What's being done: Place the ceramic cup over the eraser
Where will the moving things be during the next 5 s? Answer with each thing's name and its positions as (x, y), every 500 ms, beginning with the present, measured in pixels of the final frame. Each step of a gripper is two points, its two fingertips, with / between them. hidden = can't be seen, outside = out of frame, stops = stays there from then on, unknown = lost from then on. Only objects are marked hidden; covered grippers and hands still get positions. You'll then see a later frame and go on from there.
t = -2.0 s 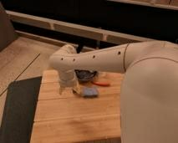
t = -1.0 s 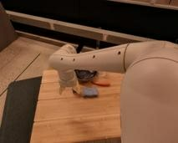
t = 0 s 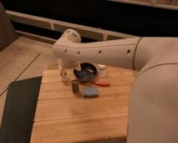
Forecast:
white ceramic cup: (102, 70) (102, 70) (102, 70) (102, 70) (102, 70) (102, 70) (102, 70) (102, 70) (103, 70) (104, 66) (96, 52)
robot's right gripper: (63, 72)/(79, 69) (75, 63)/(90, 60) (83, 58)/(98, 56) (84, 58)/(99, 56) (94, 56)/(107, 55) (95, 59)/(108, 61) (96, 62)/(109, 63) (95, 65)/(108, 66) (100, 67)/(106, 67) (106, 57)/(107, 57) (96, 40)/(97, 40)

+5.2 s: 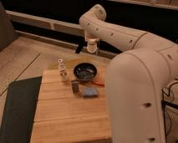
white ceramic cup: (92, 46) (80, 52) (75, 62) (73, 66) (72, 68) (74, 72) (75, 75) (75, 77) (75, 78) (74, 79) (74, 79)
robot's right gripper: (90, 41)/(92, 41) (80, 47)/(81, 47) (75, 56)/(76, 56) (74, 61)/(75, 60) (71, 61)/(72, 61) (74, 66)/(75, 65) (75, 70)/(76, 69) (74, 72)/(75, 72) (74, 72)/(75, 72) (73, 74)/(74, 73) (73, 74)/(74, 74)

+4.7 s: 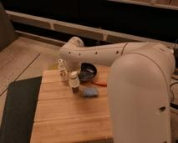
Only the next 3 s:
white ceramic cup: (74, 79) (74, 80) (74, 81) (75, 84) (74, 88) stops
robot's right gripper: (73, 74)/(74, 74) (73, 74)/(74, 74) (73, 76)/(74, 75) (74, 79)/(75, 78) (73, 82)/(74, 82) (75, 82)/(76, 81) (71, 84)/(77, 81)

